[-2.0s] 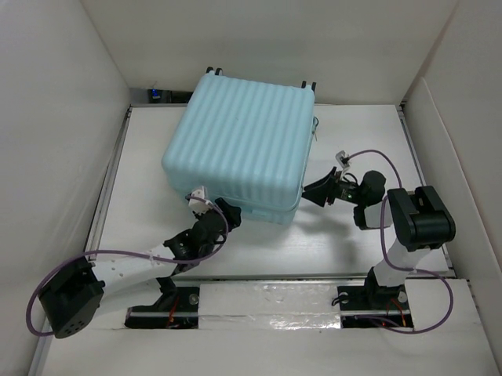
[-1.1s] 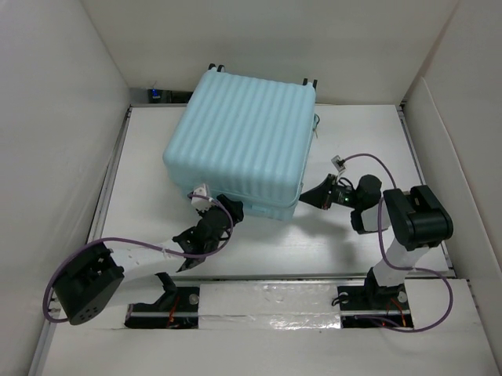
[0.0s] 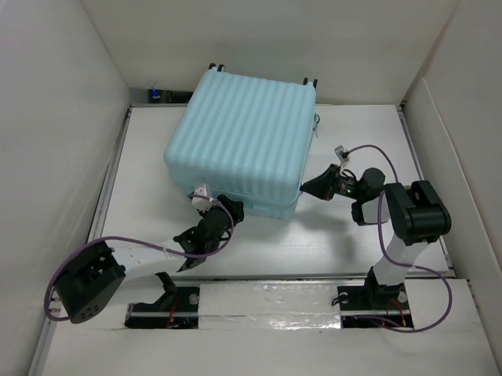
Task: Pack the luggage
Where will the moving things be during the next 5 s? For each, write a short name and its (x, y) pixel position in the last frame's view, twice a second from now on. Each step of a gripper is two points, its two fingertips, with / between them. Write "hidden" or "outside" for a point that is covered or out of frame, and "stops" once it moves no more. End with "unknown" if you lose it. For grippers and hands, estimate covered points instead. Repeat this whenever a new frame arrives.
light blue hard-shell suitcase: (242, 144) (244, 143) (262, 141) (269, 141) (269, 141) (269, 141) (270, 140) (271, 139) (282, 142) (295, 148) (302, 146)
robot's left gripper: (230, 207)/(241, 203) (231, 205)/(242, 201) (233, 197)/(243, 194) (235, 197)/(246, 193) (232, 197)/(245, 194) (235, 196)/(246, 194) (237, 196)/(246, 193) (238, 194)/(246, 192) (238, 188)/(244, 186) (230, 186)/(241, 182) (236, 173)/(241, 171)
robot's right gripper: (300, 186)/(300, 186) (300, 187)/(300, 187) (301, 198)/(301, 198) (293, 207)/(300, 202) (302, 213)/(309, 208) (303, 211)/(310, 207) (301, 199)/(304, 197) (297, 203)/(297, 203) (280, 219)/(280, 219) (279, 224)/(279, 224) (276, 234)/(276, 234)

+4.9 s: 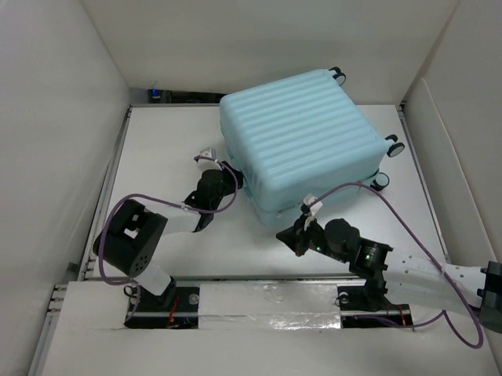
light blue hard-shell suitcase: (302, 146) (303, 145) (304, 144) (304, 144) (307, 141) (303, 141) (301, 144) (276, 146) (267, 147) stops
robot's left gripper: (234, 176)/(242, 173) (235, 169)/(238, 168) (236, 181)/(240, 180) (229, 173)/(242, 167) (238, 163)/(243, 161) (240, 164)/(244, 161) (240, 179)/(245, 176) (243, 200)/(250, 198) (256, 217)/(258, 216) (250, 209)/(257, 208) (249, 212)/(257, 210)
robot's right gripper: (276, 234)/(276, 234) (315, 202)/(315, 202) (351, 190)/(354, 192) (354, 185)/(358, 187) (354, 183)/(358, 185) (363, 175)/(369, 178) (388, 141)/(401, 152) (356, 116)/(369, 120) (346, 156)/(348, 156) (323, 202)/(326, 200) (310, 209)/(313, 207)

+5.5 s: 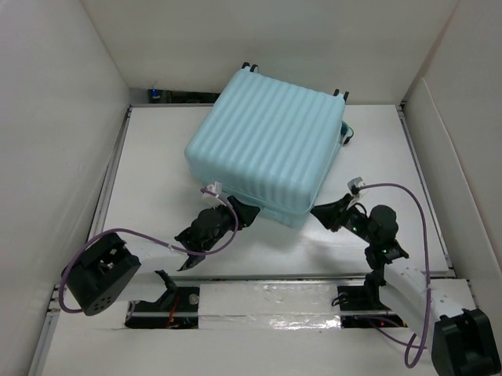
light blue hard-shell suitcase: (267, 147) (267, 147) (267, 147) (269, 145) (274, 143) (281, 139) stops
robot's left gripper: (249, 209)/(258, 207) (246, 207)/(255, 205) (248, 206)/(257, 204) (249, 205)/(257, 203) (252, 199)/(260, 196) (255, 196)/(262, 193) (248, 195)/(260, 192) (197, 145)/(212, 135) (184, 95)/(198, 83) (207, 117)/(220, 108) (195, 150)/(208, 140)
robot's right gripper: (310, 209)/(312, 208) (310, 215)/(313, 213) (309, 212)/(312, 210) (308, 210)/(308, 210) (295, 225)/(295, 225) (276, 219)/(276, 219) (249, 219)/(259, 214) (293, 205)/(293, 205) (353, 174)/(353, 174) (343, 163)/(343, 163) (340, 153)/(340, 153)

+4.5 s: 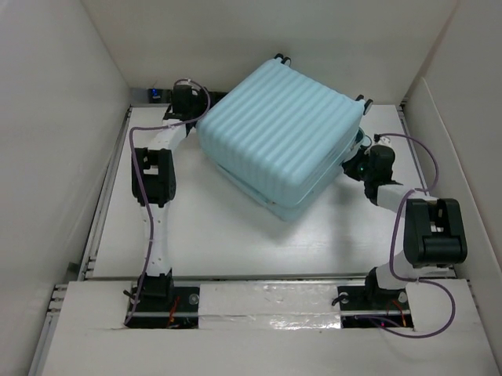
light blue hard-shell suitcase: (281, 138) (283, 137) (291, 148) (287, 153) (283, 156) (283, 156) (283, 156) (283, 156) (283, 156) (284, 155) (291, 155)
robot's left gripper: (208, 119)/(222, 110) (196, 153)/(209, 142) (211, 184)/(228, 177) (207, 197)/(227, 191) (198, 169)/(216, 159) (198, 184)/(207, 178) (210, 214)/(218, 211) (216, 216)/(224, 213) (220, 215)/(228, 212) (223, 209)/(230, 206) (227, 208)/(234, 206)
robot's right gripper: (342, 163)/(342, 163) (340, 152)/(340, 152) (345, 142)/(345, 142) (338, 140)/(345, 141) (349, 140)/(354, 140) (344, 204)/(344, 204) (341, 211)/(345, 212) (339, 205)/(345, 206) (339, 204)/(339, 204) (336, 209)/(336, 209) (300, 221)/(300, 221)

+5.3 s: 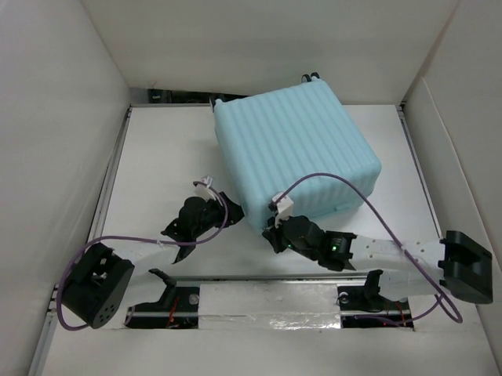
light blue hard-shell suitcase: (295, 154) (297, 155) (299, 158) (299, 159) (299, 159) (289, 167) (278, 163) (280, 159) stops
robot's left gripper: (240, 211)/(248, 210) (231, 209)/(245, 206) (207, 137)/(222, 124) (214, 113)/(230, 98) (221, 103)/(228, 95) (201, 120)/(206, 111) (183, 151)/(187, 144) (201, 124)/(202, 123) (181, 139)/(192, 128) (229, 220)/(237, 219) (239, 223)/(250, 223)
robot's right gripper: (261, 234)/(261, 234) (248, 226)/(248, 226) (258, 238)/(258, 238) (260, 241)/(260, 241) (261, 242)/(261, 242) (274, 247)/(274, 247) (289, 243)/(289, 243) (288, 237)/(288, 237) (287, 237)/(287, 237) (282, 237)/(285, 235) (280, 238)/(284, 235)

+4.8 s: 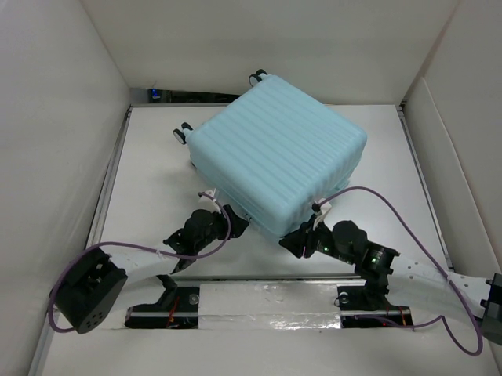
light blue hard-shell suitcase: (278, 158) (278, 157) (284, 151) (287, 148) (289, 146) (288, 145) (288, 144) (289, 142) (293, 136) (292, 138) (291, 141)
robot's left gripper: (236, 222)/(247, 221) (242, 223)/(252, 224) (266, 217)/(276, 219) (274, 207)/(284, 209) (269, 202)/(280, 204) (269, 202)/(280, 204) (269, 203)/(280, 206) (279, 203)/(286, 205) (281, 203)/(290, 205) (214, 157)/(233, 149) (191, 123)/(209, 107)
robot's right gripper: (279, 239)/(284, 235) (289, 233)/(294, 231) (301, 227)/(302, 226) (304, 224)/(314, 222) (309, 216)/(318, 215) (309, 214)/(314, 213) (309, 214)/(309, 214) (303, 216)/(303, 216) (289, 207)/(289, 207) (289, 211)/(289, 211) (286, 213)/(286, 213)

